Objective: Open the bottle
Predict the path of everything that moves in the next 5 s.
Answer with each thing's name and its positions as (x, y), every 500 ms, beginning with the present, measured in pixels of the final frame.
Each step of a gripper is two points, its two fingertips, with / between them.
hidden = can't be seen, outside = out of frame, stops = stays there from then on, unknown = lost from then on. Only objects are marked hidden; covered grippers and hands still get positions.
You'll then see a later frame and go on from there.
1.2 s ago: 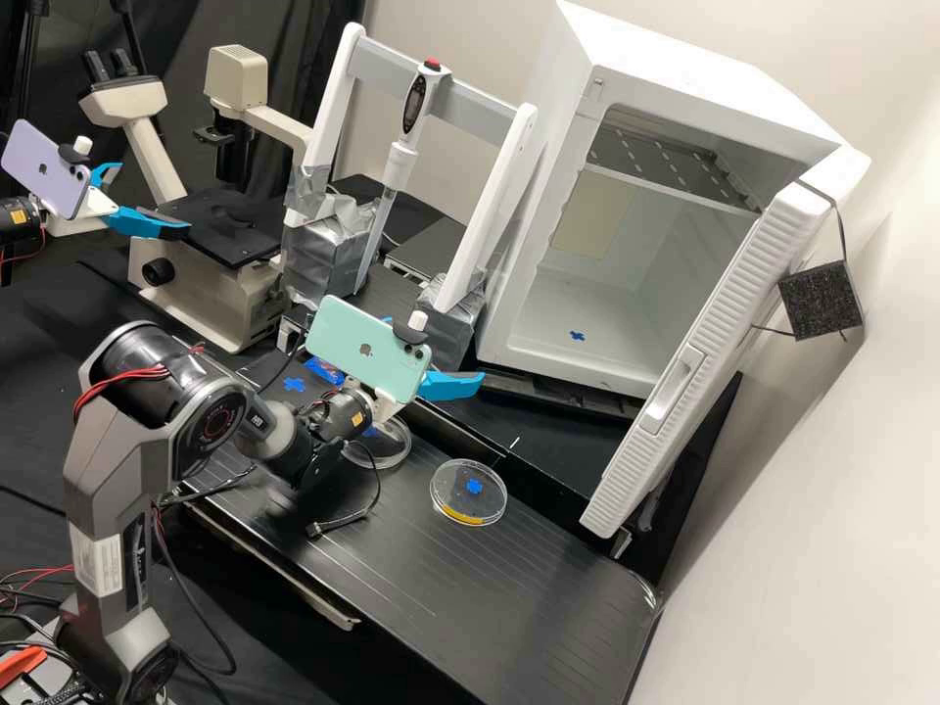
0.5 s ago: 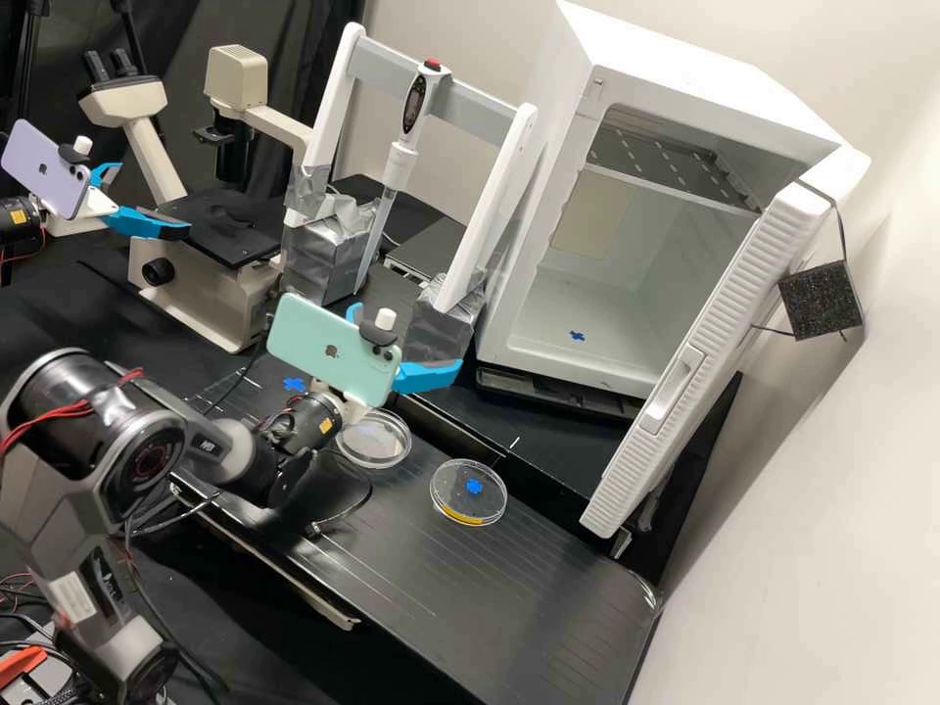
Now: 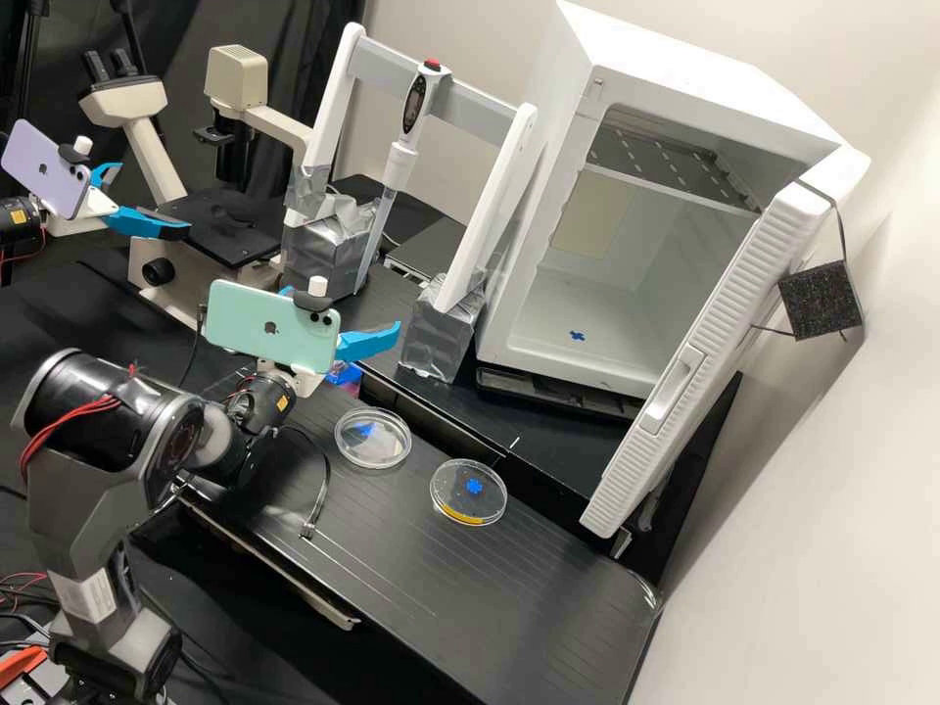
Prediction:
robot's right gripper: (401, 325)/(287, 287) (409, 339)/(299, 298) (368, 326)/(352, 320) (366, 333)/(351, 328) (363, 341)/(348, 335) (361, 335)/(346, 330) (356, 333)/(341, 327) (353, 331)/(338, 326) (356, 324)/(340, 318) (359, 315)/(343, 309) (309, 330)/(291, 325)

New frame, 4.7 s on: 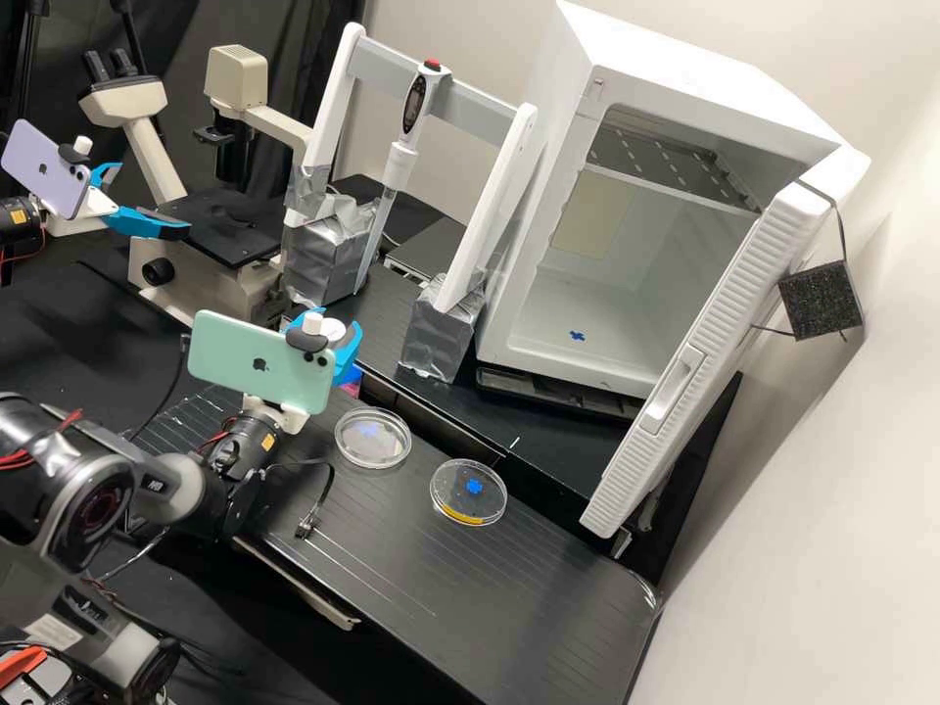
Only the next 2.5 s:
white bottle cap: (331, 331) (310, 343) (289, 355) (289, 370) stops
robot's right gripper: (348, 325)/(332, 319) (303, 340)/(286, 335) (308, 347)/(291, 342) (355, 378)/(233, 348) (362, 378)/(241, 346) (381, 341)/(248, 291)

